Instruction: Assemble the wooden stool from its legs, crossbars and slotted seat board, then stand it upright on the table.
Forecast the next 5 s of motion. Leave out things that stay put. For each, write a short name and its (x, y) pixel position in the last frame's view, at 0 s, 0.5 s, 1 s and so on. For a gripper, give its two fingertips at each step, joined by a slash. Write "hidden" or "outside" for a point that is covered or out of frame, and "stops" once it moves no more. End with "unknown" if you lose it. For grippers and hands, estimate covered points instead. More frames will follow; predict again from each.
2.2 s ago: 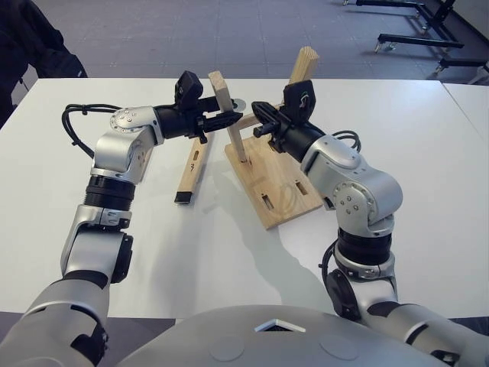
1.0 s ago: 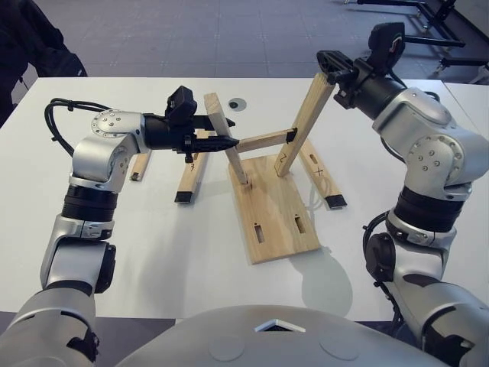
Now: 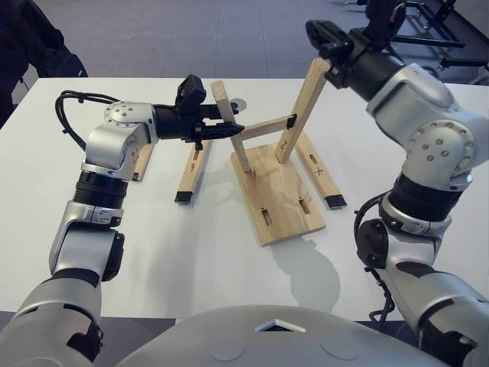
partly assembled wooden stool: (277, 164) (278, 161) (277, 157) (277, 157) (277, 162) (278, 167) (279, 166) (280, 163) (280, 157) stops
left gripper: (238, 112)/(245, 128) (239, 107)/(246, 125) (239, 106)/(247, 121) (239, 106)/(247, 121) (238, 109)/(245, 125) (238, 112)/(244, 128) (239, 112)/(245, 128) (240, 110)/(248, 126) (241, 107)/(249, 122) (240, 104)/(248, 116) (242, 104)/(250, 118)
right gripper: (306, 24)/(311, 21) (345, 0)/(351, 0) (324, 54)/(329, 50) (320, 57)/(325, 54) (321, 62)/(326, 59) (323, 67)/(328, 64) (324, 69)/(329, 66) (326, 69)/(331, 66) (326, 68)/(331, 65) (315, 70)/(319, 67) (283, 85)/(287, 82)

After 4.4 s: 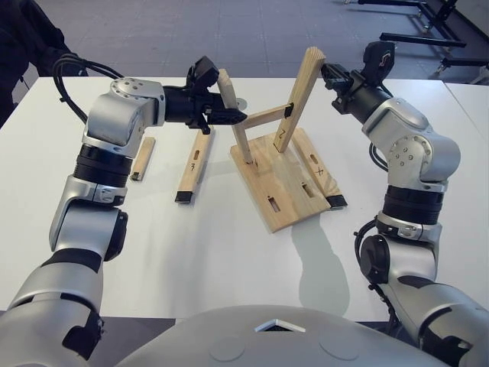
partly assembled wooden stool: (278, 152) (280, 153) (281, 154) (281, 154) (281, 154) (281, 154) (284, 159) (282, 159) (276, 158) (280, 162) (286, 167)
left gripper: (239, 104)/(248, 116) (241, 104)/(250, 117) (243, 105)/(251, 119) (243, 105)/(251, 119) (243, 105)/(251, 118) (243, 105)/(251, 118) (244, 107)/(252, 121) (239, 109)/(248, 123) (233, 111)/(240, 125) (240, 111)/(248, 124) (249, 110)/(257, 124)
right gripper: (321, 67)/(325, 63) (289, 82)/(294, 79) (262, 98)/(266, 94) (253, 111)/(256, 108) (256, 66)/(260, 63) outside (325, 75)/(329, 72) (318, 69)/(323, 66) (309, 78)/(313, 75) (309, 98)/(313, 95) (315, 115)/(319, 113)

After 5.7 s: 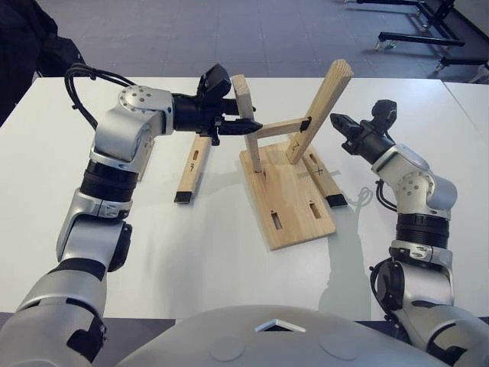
partly assembled wooden stool: (291, 164) (302, 179) (307, 182) (309, 183) (309, 182) (306, 180) (306, 180) (305, 180) (301, 179) (293, 176) (280, 170)
left gripper: (256, 109)/(263, 125) (269, 124)/(276, 143) (274, 126)/(282, 147) (277, 128)/(284, 149) (273, 132)/(280, 157) (258, 148)/(264, 187) outside outside outside outside outside
right gripper: (330, 115)/(334, 113) (335, 120)/(339, 117) (337, 122)/(341, 119) (338, 125)/(342, 123) (338, 126)/(342, 123) (335, 132)/(339, 129) (329, 155)/(332, 153) (322, 178)/(325, 176) (302, 183)/(305, 180) (282, 181)/(286, 178) (270, 176)/(273, 173)

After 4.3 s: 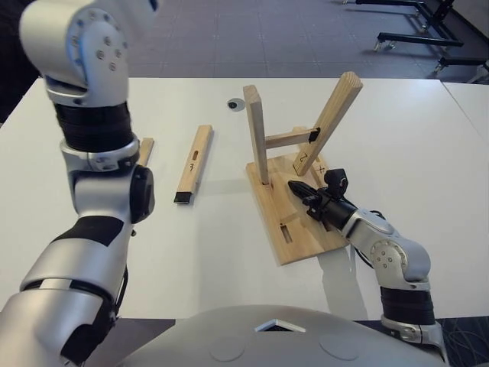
partly assembled wooden stool: (299, 178) (286, 173) (272, 167) (264, 164) stops
left gripper: outside outside outside outside outside outside (189, 11)/(244, 15) outside (53, 55)/(108, 55) (79, 99)/(128, 100) (117, 148)/(151, 149)
right gripper: (287, 183)/(290, 180) (275, 178)/(278, 175) (263, 173)/(266, 170) (255, 170)/(259, 167) (255, 170)/(259, 167) (254, 170)/(258, 167) (254, 171)/(258, 169) (259, 166)/(263, 163) (288, 145)/(293, 141) (316, 160)/(333, 152) (319, 155)/(350, 152)

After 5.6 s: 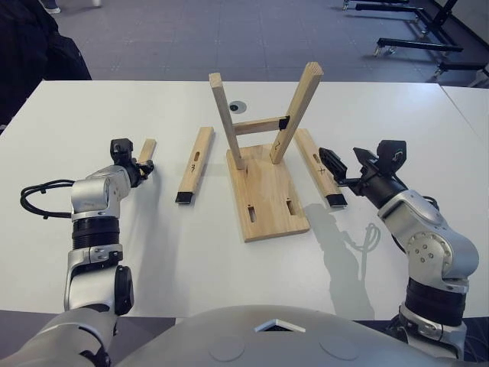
short wooden crossbar: (144, 160) (148, 158) (144, 123) hidden hidden (318, 4) (317, 15) hidden hidden hidden hidden
left gripper: (135, 161)/(151, 162) (143, 160)/(154, 160) (138, 128)/(149, 129) outside outside outside (327, 0)/(339, 0) (321, 0)/(334, 0) (323, 0)/(336, 0) (322, 0)/(340, 0) (309, 0)/(346, 0)
right gripper: (319, 148)/(354, 148) (332, 141)/(366, 144) (334, 138)/(368, 141) outside outside outside outside outside outside outside outside

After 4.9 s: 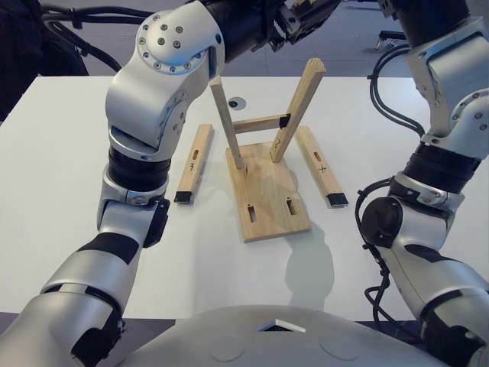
short wooden crossbar: hidden (447, 15) (393, 73) (340, 131) (346, 133) (342, 135) (344, 133) (341, 135) (333, 137) (326, 139) (335, 141)
left gripper: (309, 0)/(346, 0) outside outside (146, 6)/(185, 8) (148, 11)/(186, 15) (155, 14)/(193, 18) stops
right gripper: outside outside outside (342, 106)/(350, 109) (351, 108)/(359, 110) (345, 110)/(354, 112) (349, 108)/(357, 111) (345, 111)/(353, 113) (333, 114)/(341, 114) (321, 117)/(329, 116) (330, 119)/(338, 117)

